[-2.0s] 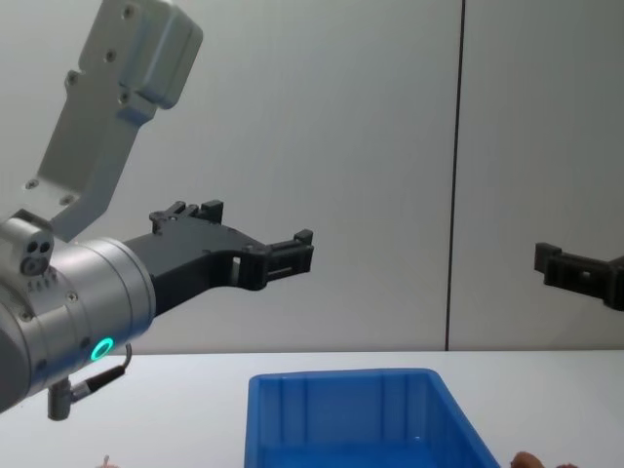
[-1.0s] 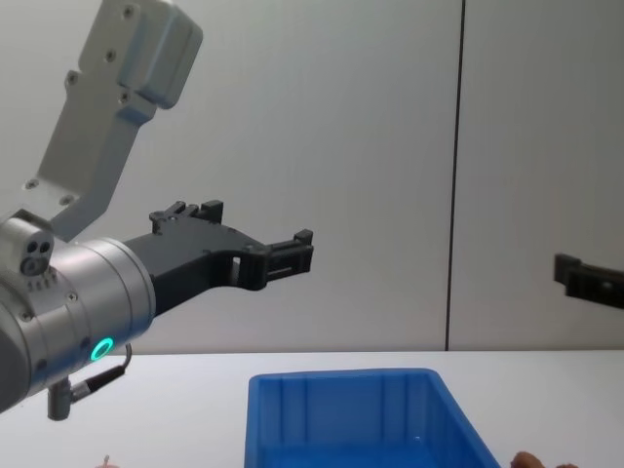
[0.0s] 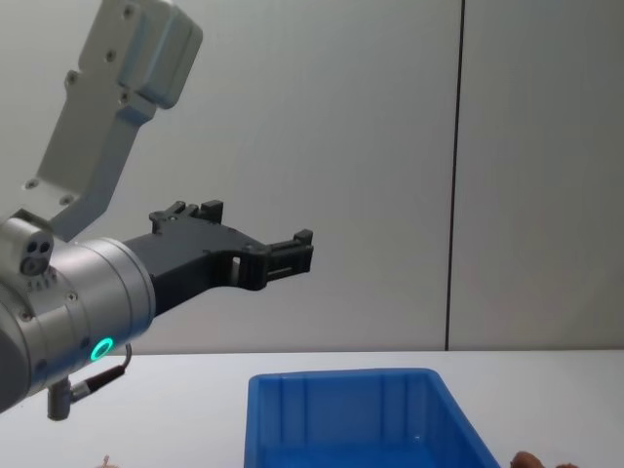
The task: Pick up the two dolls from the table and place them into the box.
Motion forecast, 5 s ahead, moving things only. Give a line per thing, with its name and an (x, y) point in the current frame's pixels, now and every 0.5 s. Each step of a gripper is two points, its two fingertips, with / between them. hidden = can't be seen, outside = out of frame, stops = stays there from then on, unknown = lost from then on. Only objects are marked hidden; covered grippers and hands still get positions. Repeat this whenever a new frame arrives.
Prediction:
blue toy duck: hidden hidden hidden hidden (622, 445) (594, 394) (501, 364) (376, 371) hidden hidden hidden
right gripper: outside outside outside outside outside (561, 379)/(595, 362) (485, 385)/(520, 364) (360, 395)/(396, 369) (330, 415)/(385, 371) (383, 404)/(447, 358) (477, 418)/(539, 376)

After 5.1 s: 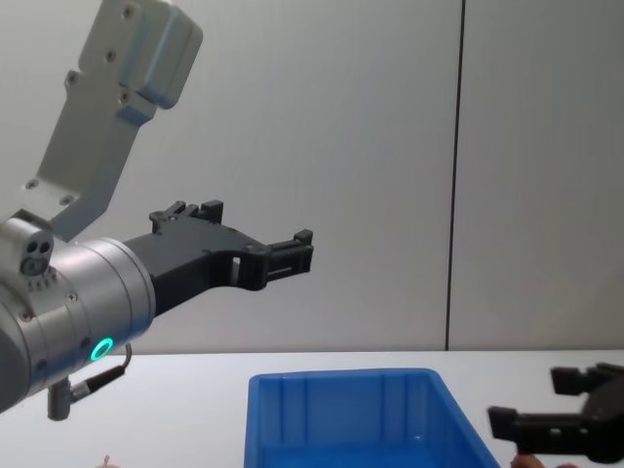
brown toy lion: (542, 465) (542, 465) (542, 465) (542, 465) (544, 446) (537, 393) (476, 393) (399, 465) hidden hidden hidden
left gripper: (215, 208)/(305, 238) (215, 208)/(305, 238) (215, 208)/(305, 238) (215, 208)/(305, 238) (215, 208)/(305, 238) (215, 208)/(305, 238) (215, 208)/(305, 238) (215, 208)/(305, 238) (215, 208)/(305, 238) (214, 209)/(304, 239) (196, 228)/(289, 258)
right gripper: (495, 421)/(558, 380) (550, 466)/(611, 429) (560, 466)/(615, 466) (588, 466)/(622, 466) (563, 455)/(603, 443) (531, 409)/(579, 384) (477, 360)/(528, 333) (412, 354)/(459, 320) (434, 360)/(496, 317) (513, 375)/(572, 334) (570, 403)/(622, 361)

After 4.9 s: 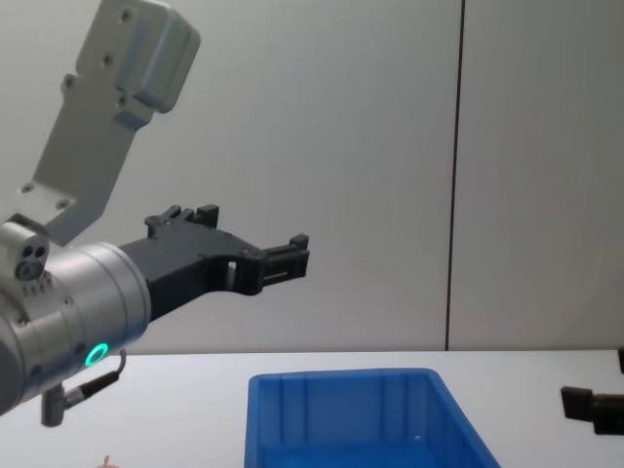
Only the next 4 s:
pink toy pig: (106, 466) (106, 466) (106, 466) (106, 466) (106, 466) (111, 462) (122, 452) (185, 377) (246, 304)
left gripper: (210, 213)/(301, 243) (140, 291)/(239, 320) (75, 371)/(181, 398) (48, 441)/(153, 457) (46, 466)/(149, 466) outside outside outside (214, 324)/(264, 335)
right gripper: (567, 402)/(622, 360) (582, 408)/(622, 366) (593, 414)/(622, 371) stops

